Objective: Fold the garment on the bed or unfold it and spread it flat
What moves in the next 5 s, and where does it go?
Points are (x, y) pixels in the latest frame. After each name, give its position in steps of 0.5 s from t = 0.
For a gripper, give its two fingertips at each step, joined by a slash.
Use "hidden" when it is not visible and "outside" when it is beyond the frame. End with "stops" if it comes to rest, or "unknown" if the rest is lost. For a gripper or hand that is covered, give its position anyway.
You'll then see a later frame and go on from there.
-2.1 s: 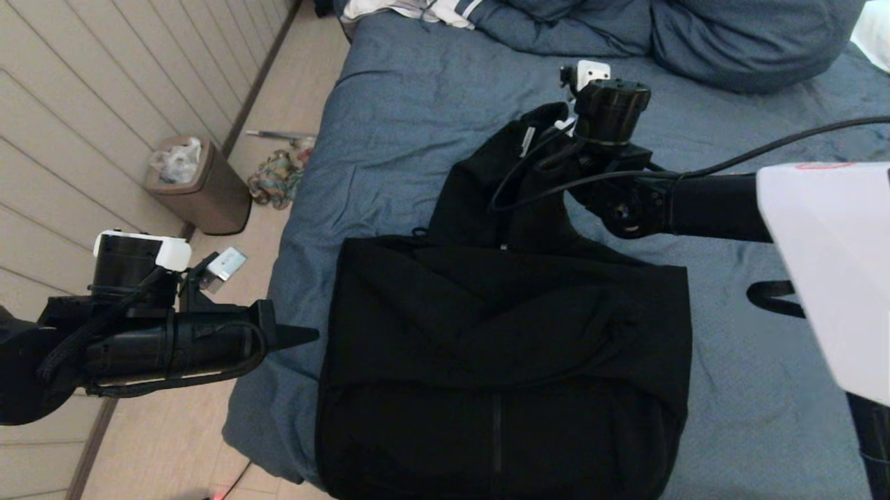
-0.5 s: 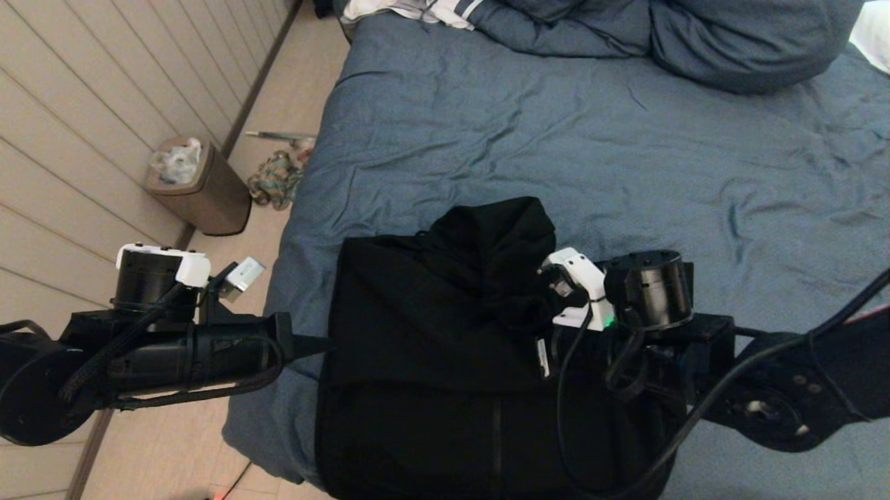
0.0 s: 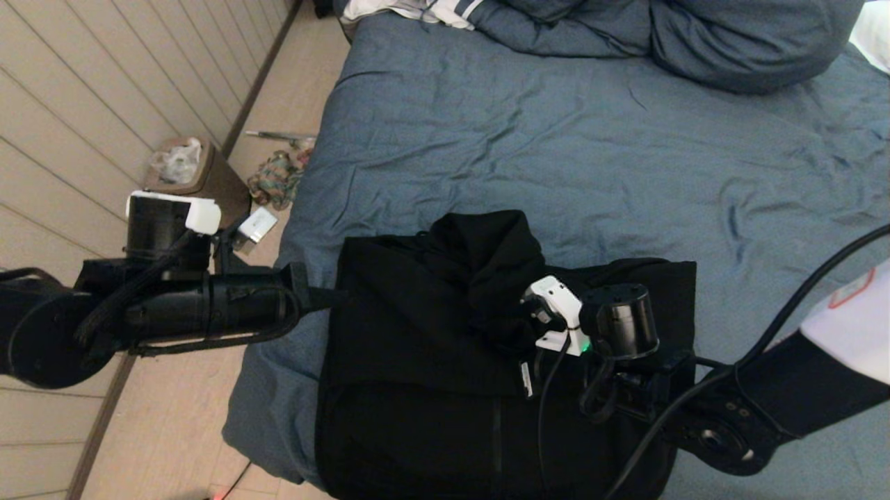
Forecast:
robot's left gripper: (355, 298)/(356, 297) (465, 283)/(466, 282) (524, 288)/(525, 288) (504, 330)/(505, 330) (499, 349)/(500, 349) (499, 346)/(501, 346) (497, 338)/(499, 338) (491, 305)/(492, 305) (398, 327)/(399, 327) (360, 334)/(362, 334) (360, 339)/(361, 339)
robot's right gripper: (507, 348)/(509, 346) (509, 352)/(512, 351) (507, 356)/(510, 354) (516, 343)/(518, 341) (555, 313)/(557, 312) (546, 319)/(553, 316) (520, 326)/(557, 305) (578, 229)/(624, 218) (565, 198)/(567, 198) (528, 195)/(530, 195) (463, 275)/(465, 274)

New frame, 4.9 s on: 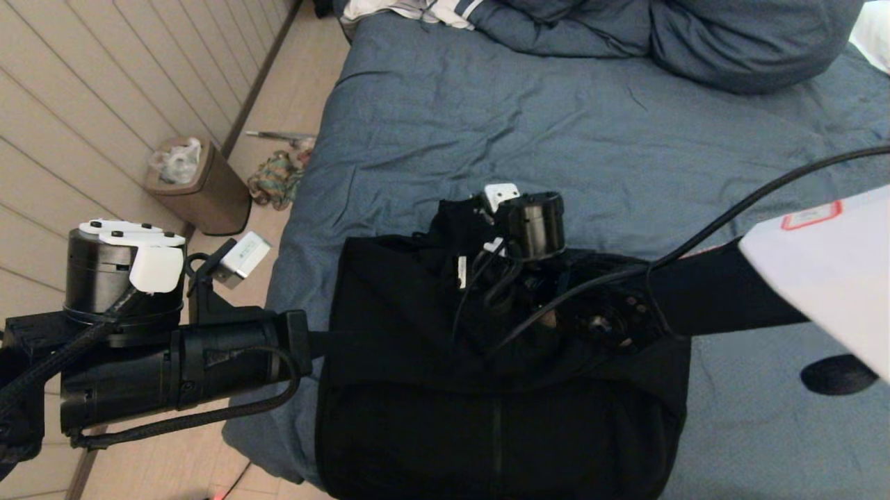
robot's left gripper: (360, 338)/(361, 338) (360, 343)/(362, 343) (356, 347)/(357, 347) (327, 328)/(328, 328) (312, 311)/(313, 310) (310, 312)/(311, 311) (309, 318)/(310, 318) (310, 321)/(311, 321) (312, 322)/(313, 321) (322, 301)/(323, 300) (340, 290)/(341, 290)
robot's right gripper: (474, 252)/(475, 251) (471, 306)/(473, 305) (482, 280)/(483, 280) (547, 210)/(549, 211) (679, 271)/(681, 271) (721, 333)/(723, 333) (722, 336)/(724, 337) (722, 332)/(724, 333) (705, 321)/(739, 334) (696, 319)/(748, 339) (693, 318)/(750, 340)

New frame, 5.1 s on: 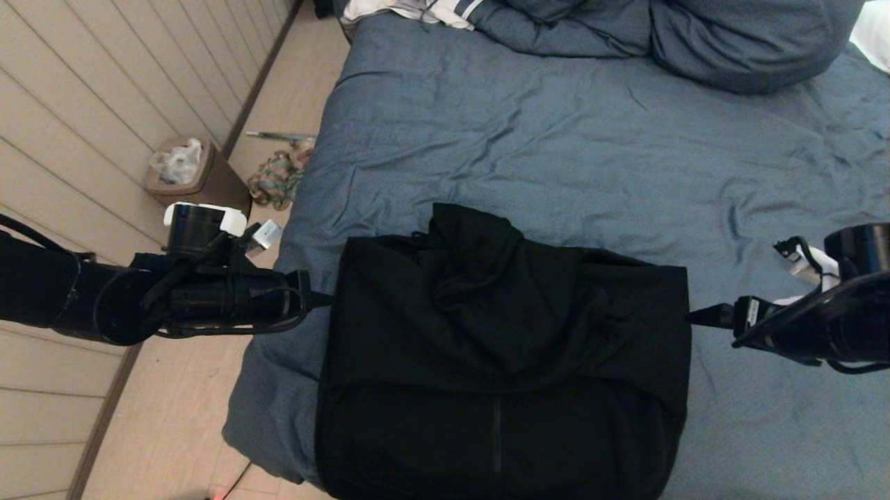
robot's left gripper: (338, 300)/(339, 300) (318, 349)/(319, 349) (312, 344)/(313, 343) (307, 336)/(308, 336) stops
robot's right gripper: (693, 320)/(752, 342) (692, 383)/(757, 403) outside outside (626, 493)/(685, 477) (625, 396)/(683, 393) (638, 309)/(696, 315) (652, 305)/(710, 315) (631, 315)/(686, 323) (628, 306)/(679, 317) (659, 309)/(714, 321)

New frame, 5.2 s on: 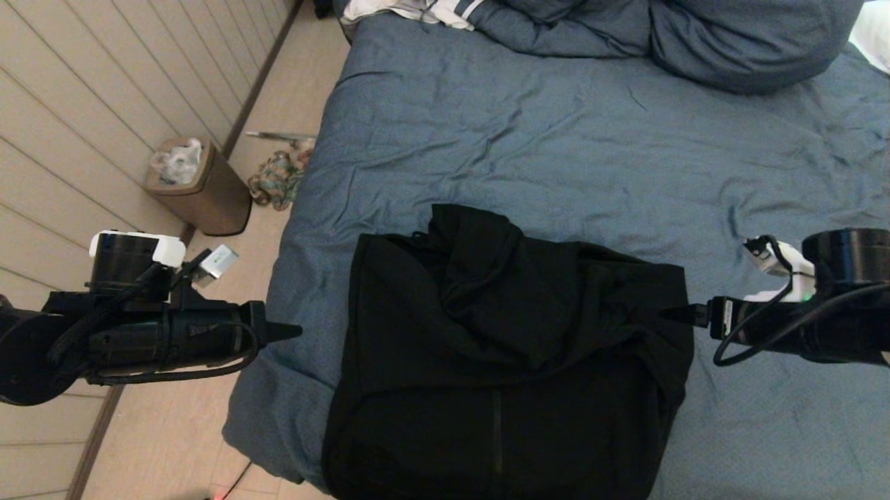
robot's left gripper: (304, 331)/(305, 331) (304, 331)/(305, 330) (304, 330)/(305, 330) (302, 297)/(303, 297) (324, 280)/(342, 270) (361, 294)/(391, 282) (364, 303)/(399, 295) (339, 280)/(375, 271) (350, 295)/(387, 287) (364, 298)/(382, 295) (380, 283)/(382, 283)
robot's right gripper: (667, 315)/(722, 326) (658, 322)/(711, 338) (643, 319)/(673, 329) (656, 331)/(659, 332) (658, 332)/(662, 333) (660, 332)/(664, 333) (661, 332)/(664, 333) (662, 334)/(665, 335) (663, 333)/(666, 334) (661, 334)/(665, 335) (659, 318)/(662, 319)

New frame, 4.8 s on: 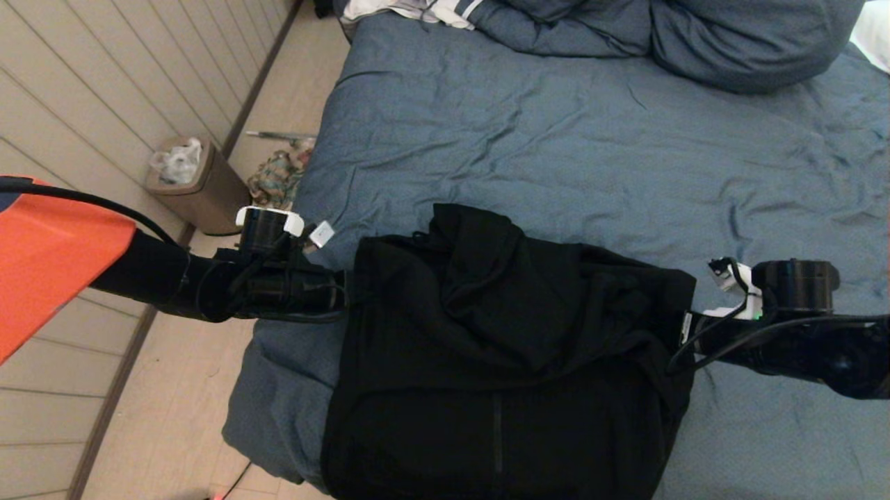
black zip hoodie: (503, 367) (499, 359) (495, 342) (487, 329) (478, 329) stops
robot's left gripper: (380, 296)/(381, 296) (379, 253)/(380, 252) (356, 216)/(357, 215) (350, 194)/(352, 193) (346, 193)/(348, 192) (341, 207)/(354, 199) (308, 221)/(338, 202) (278, 309)/(304, 294) (288, 386)/(288, 386) (287, 406)/(288, 406) (284, 405)/(285, 405)
robot's right gripper: (660, 329)/(663, 330) (657, 284)/(660, 285) (653, 244)/(657, 244) (640, 219)/(643, 219) (622, 218)/(625, 218) (606, 223)/(628, 225) (617, 230)/(660, 235) (685, 298)/(719, 303) (685, 441)/(687, 441) (650, 488)/(651, 487) (612, 497)/(614, 496)

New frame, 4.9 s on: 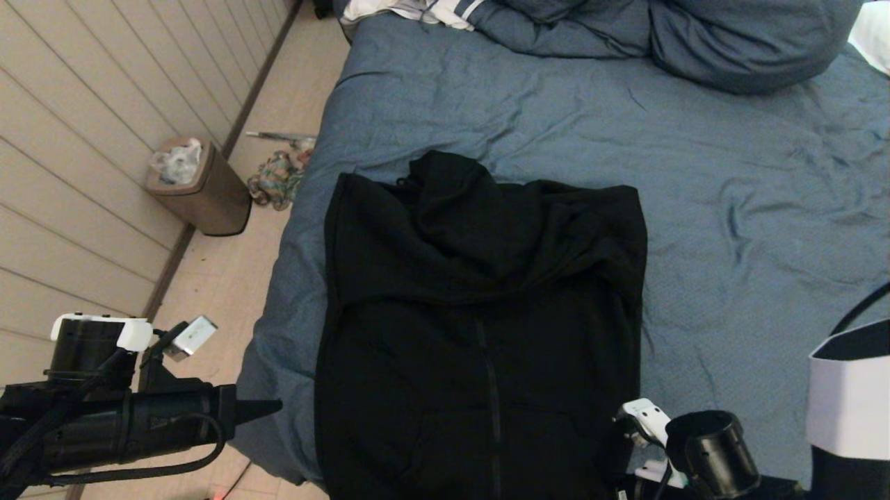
black zip hoodie: (478, 335) (478, 335) (478, 335) (478, 335) (478, 335) (477, 333) (473, 330) (464, 312) (463, 299) (463, 292) (463, 291)
robot's left gripper: (284, 404)/(285, 404) (283, 408)/(284, 408) (282, 410)/(283, 409) (283, 409)/(284, 409) (283, 407)/(284, 407) (284, 408)/(285, 408) (284, 410)/(285, 409) (283, 410)/(284, 409) (283, 408)/(284, 408) (311, 403)/(316, 404) (353, 480)/outside
robot's right gripper: (615, 493)/(617, 493) outside outside outside/(615, 493) outside (589, 497)/(591, 496) (548, 432)/(550, 431) (519, 295)/(521, 295) (522, 223)/(524, 224) stops

